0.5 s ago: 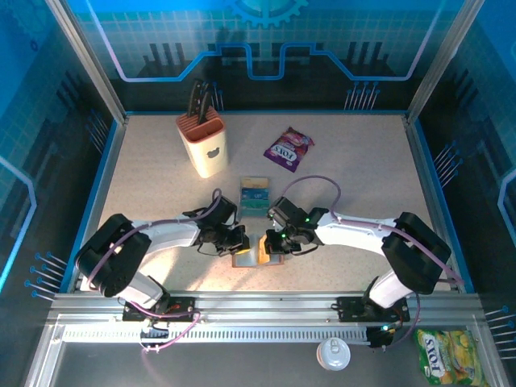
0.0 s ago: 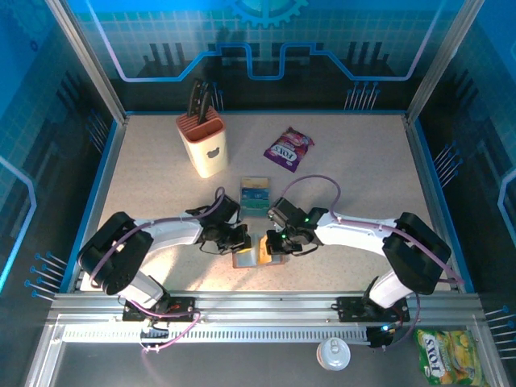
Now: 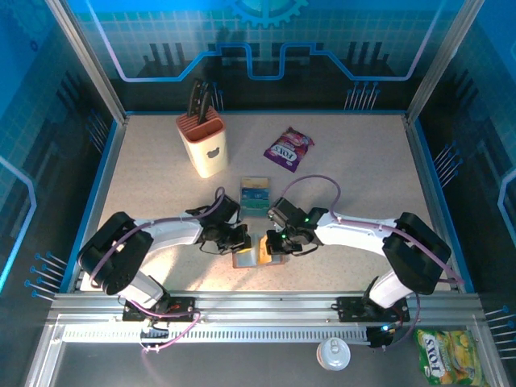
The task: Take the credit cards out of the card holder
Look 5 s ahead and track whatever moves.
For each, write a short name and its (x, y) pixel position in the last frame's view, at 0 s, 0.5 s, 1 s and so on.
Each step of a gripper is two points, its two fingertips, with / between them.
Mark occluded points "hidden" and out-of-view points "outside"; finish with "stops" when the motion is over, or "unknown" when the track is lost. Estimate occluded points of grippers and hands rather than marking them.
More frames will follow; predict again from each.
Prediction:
gold credit card: (265, 249) (267, 235) (269, 220) (270, 207) (266, 196) (262, 185) (258, 180) stops
robot's left gripper: (249, 248)/(250, 248) (241, 248)/(242, 248) (239, 244)/(240, 244) (238, 239)/(239, 239) (229, 236)/(230, 236) (225, 239)/(227, 239) (224, 240)/(227, 240) (211, 234)/(227, 231) (185, 217)/(212, 210) (162, 202)/(189, 193) (156, 192)/(183, 186)
robot's right gripper: (270, 251)/(271, 251) (274, 241)/(274, 241) (283, 226)/(283, 226) (277, 208)/(277, 208) (264, 176)/(265, 176) (262, 172)/(262, 172) (265, 179)/(266, 175) (274, 180)/(279, 169) (303, 185)/(320, 169) (329, 198)/(355, 190) (330, 185)/(358, 180)

